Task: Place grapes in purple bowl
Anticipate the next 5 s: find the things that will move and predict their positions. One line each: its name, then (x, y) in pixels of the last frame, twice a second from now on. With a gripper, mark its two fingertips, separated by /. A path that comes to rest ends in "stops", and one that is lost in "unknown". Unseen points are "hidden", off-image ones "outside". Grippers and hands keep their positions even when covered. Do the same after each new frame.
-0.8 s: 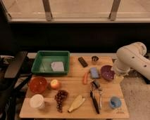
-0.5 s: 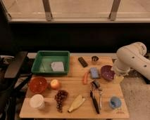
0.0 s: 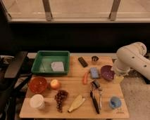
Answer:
robot's right gripper: (115, 85)/(112, 71) (115, 85)/(112, 71) (115, 84)/(112, 71) (109, 84)/(102, 71) (94, 90)/(83, 79) (88, 95)/(75, 85) (85, 95)/(72, 86) (69, 95)/(56, 89) (61, 99)/(48, 96) (64, 101)/(50, 98) (62, 101)/(58, 100)

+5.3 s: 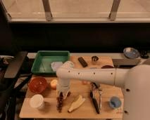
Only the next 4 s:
bunch of dark red grapes: (62, 99) (67, 84) (76, 74) (78, 73) (83, 70) (97, 67) (113, 64) (120, 66) (115, 67)
robot's right gripper: (61, 99)/(60, 98) (65, 84)/(65, 83) (77, 72)/(76, 71) (77, 72)/(76, 71) (81, 69)/(80, 68) (97, 65)/(97, 64) (113, 62)/(113, 61) (122, 68)/(119, 60) (115, 71)/(110, 58)

